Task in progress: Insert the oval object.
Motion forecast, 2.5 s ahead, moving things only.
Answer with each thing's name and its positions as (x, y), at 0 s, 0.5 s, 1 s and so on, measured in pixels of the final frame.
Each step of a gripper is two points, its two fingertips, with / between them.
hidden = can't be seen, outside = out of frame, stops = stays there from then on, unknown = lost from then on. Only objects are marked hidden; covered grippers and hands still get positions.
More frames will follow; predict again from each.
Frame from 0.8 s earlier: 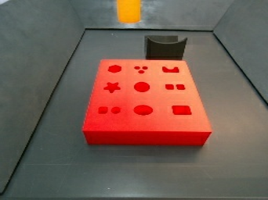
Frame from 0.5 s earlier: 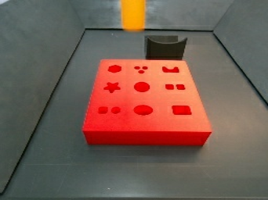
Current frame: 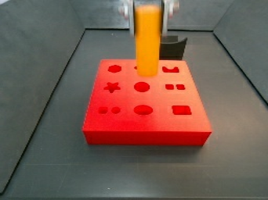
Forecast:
orange oval peg: (148, 40) (142, 74) (144, 78) (147, 81) (146, 86) (143, 91)
robot gripper: (134, 36)/(163, 36) (128, 71)/(155, 70) (131, 75)/(158, 74) (134, 79)/(160, 79) (134, 85)/(160, 84) (130, 91)/(155, 91)

